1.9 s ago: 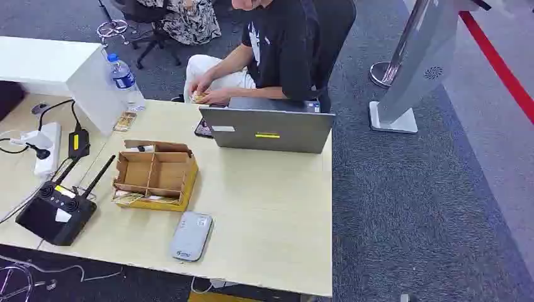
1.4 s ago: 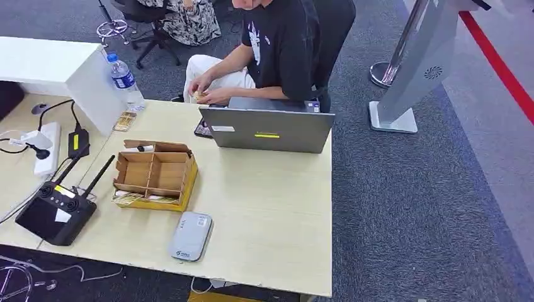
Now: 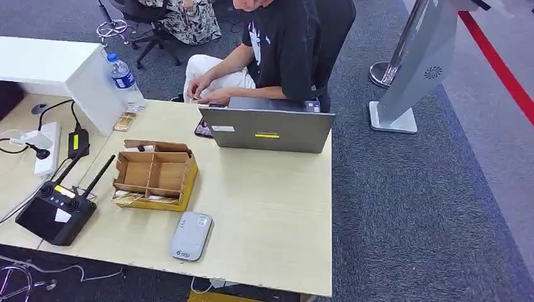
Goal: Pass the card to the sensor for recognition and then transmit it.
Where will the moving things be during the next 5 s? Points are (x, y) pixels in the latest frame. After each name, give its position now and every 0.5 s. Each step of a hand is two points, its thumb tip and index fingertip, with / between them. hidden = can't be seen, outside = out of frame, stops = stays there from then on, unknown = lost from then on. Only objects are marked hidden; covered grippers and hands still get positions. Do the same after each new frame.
yellow printed card: (193, 101) (165, 112) (138, 123) (110, 133) (131, 124) (159, 125) (186, 183) (191, 209) (198, 182) (181, 117) (163, 102)
left robot hand: outside outside outside (70, 160)/(59, 114) (134, 131)/(125, 104) (162, 127)/(161, 120) (186, 186)/(188, 179) (194, 211)/(197, 204) (201, 184)/(203, 176) (184, 118)/(184, 111) (167, 109)/(166, 95)
right robot hand: outside outside outside (378, 282)/(388, 274) (376, 273)/(387, 266) (379, 271)/(391, 267) (390, 282)/(400, 278) (389, 279)/(400, 275) (384, 275)/(397, 270) (380, 270)/(392, 266) (376, 268)/(389, 264)
human hand on the left: (197, 98)/(190, 98) (170, 107)/(163, 109) (144, 117)/(136, 120) (117, 127)/(109, 130) (140, 126)/(131, 123) (158, 103)/(149, 98) (158, 71)/(151, 68) (164, 81)/(158, 81) (166, 86)/(161, 86) (166, 80)/(160, 81) (160, 91)/(150, 93)
human hand on the right: (205, 98)/(198, 102) (205, 96)/(198, 101) (205, 95)/(198, 101) (204, 93)/(199, 100) (206, 92)/(200, 99) (206, 91)/(201, 98) (205, 91)/(200, 98) (210, 89)/(206, 94) stops

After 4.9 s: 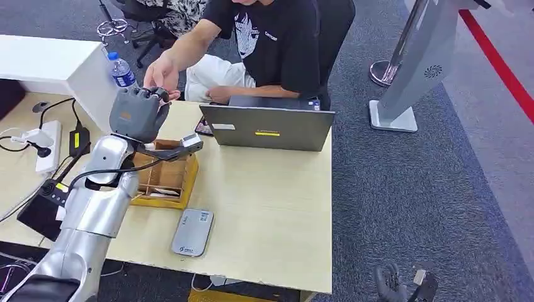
yellow printed card: (163, 103) (165, 94) (186, 87) (202, 83) (201, 87) (201, 89) (202, 90) (202, 91) hidden hidden hidden
yellow printed card: (159, 197) (159, 197) hidden hidden hidden (159, 197) hidden hidden hidden (151, 189) (151, 190)
yellow printed card: hidden hidden hidden (126, 196) hidden hidden (126, 196) (126, 200) (125, 210) (123, 220) (122, 221)
yellow cardboard box with dividers: (156, 174) (156, 174) (156, 174) (156, 174) (156, 174) (156, 174) (156, 174) (152, 177) (141, 185) (132, 191) (132, 191)
left robot hand: (167, 106)/(166, 98) (166, 120)/(168, 80) (173, 160)/(183, 120) (175, 194)/(191, 156) (163, 203)/(179, 166) (166, 205)/(183, 168) (176, 200)/(187, 176) (172, 187)/(175, 180) (162, 164)/(165, 156) (151, 125)/(153, 118) (149, 99)/(149, 92)
right robot hand: (377, 269)/(390, 264) (374, 268)/(387, 263) (379, 272)/(392, 267) (384, 277)/(397, 272) (385, 279)/(398, 274) (384, 278)/(398, 273) (386, 276)/(399, 272) (388, 277)/(401, 272) (389, 278)/(402, 274) (387, 275)/(400, 271) (383, 269)/(395, 265)
human hand on the left: (159, 91)/(149, 93) (162, 93)/(152, 95) (182, 89)/(174, 92) (197, 87)/(191, 91) (198, 91)/(192, 95) (199, 92)/(193, 96) (199, 93)/(194, 97) (192, 95)/(186, 100) (174, 96)/(165, 104) (154, 115)/(136, 115) (165, 187)/(143, 196)
human hand on the right: (212, 90)/(209, 95) (210, 88)/(206, 94) (209, 81)/(203, 85) (207, 77)/(201, 81) (205, 81)/(200, 86) (205, 83)/(201, 88) stops

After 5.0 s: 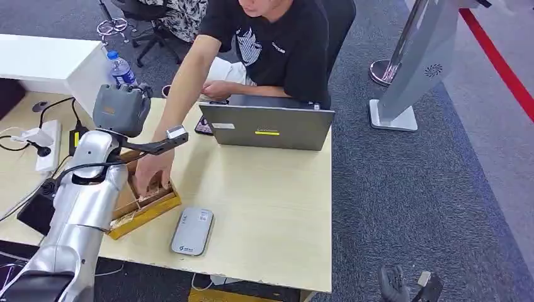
yellow printed card: (151, 190) hidden hidden hidden hidden (190, 102) hidden hidden hidden hidden hidden
yellow printed card: (122, 221) hidden hidden hidden hidden hidden (119, 194) (119, 194) hidden hidden hidden
yellow cardboard box with dividers: (132, 191) (131, 189) (146, 177) (152, 174) stops
left robot hand: (149, 99)/(149, 92) (173, 141)/(179, 97) (183, 155)/(198, 116) (186, 157)/(204, 118) (185, 155)/(203, 117) (185, 157)/(202, 120) (193, 187)/(211, 152) (194, 213)/(210, 177) (173, 219)/(185, 180) (147, 221)/(155, 179) (141, 218)/(149, 175)
right robot hand: (383, 269)/(395, 265) (385, 271)/(398, 268) (387, 274)/(400, 270) (386, 274)/(399, 270) (385, 274)/(397, 270) (385, 274)/(397, 270) (389, 280)/(401, 276) outside outside outside (399, 291)/(410, 288)
human hand on the left: (165, 187)/(143, 196) (159, 171)/(142, 179) (179, 160)/(164, 167) (155, 168)/(142, 173) (138, 180)/(125, 182) (173, 135)/(160, 139) (210, 104)/(194, 109) (222, 104)/(202, 110) (199, 103)/(178, 108) (166, 109)/(145, 113) (159, 136)/(142, 144)

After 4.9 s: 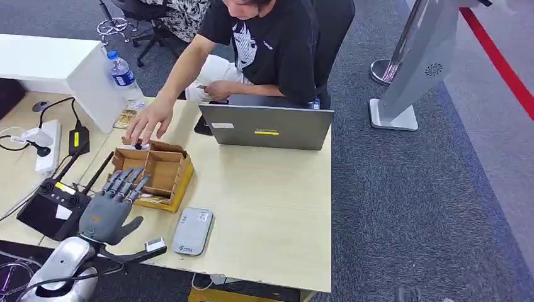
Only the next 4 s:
yellow printed card: hidden hidden hidden hidden hidden (122, 65) (141, 41) (166, 61) (192, 81)
left robot hand: (141, 219)/(149, 175) (142, 216)/(150, 175) (144, 214)/(154, 174) (146, 208)/(154, 182) (135, 156)/(134, 148) (124, 68)/(120, 56) (129, 36)/(128, 23) outside outside
right robot hand: (401, 292)/(411, 289) (395, 287)/(406, 283) (393, 284)/(404, 280) (393, 284)/(404, 280) (391, 280)/(402, 276) (384, 271)/(396, 267) (378, 264)/(390, 259) outside outside
human hand on the left: (159, 136)/(142, 144) (159, 136)/(142, 144) (159, 136)/(141, 144) (157, 132)/(143, 137) (150, 123)/(144, 123) (140, 83)/(134, 83) (141, 40)/(135, 42) (165, 61)/(158, 63) (188, 82)/(181, 83)

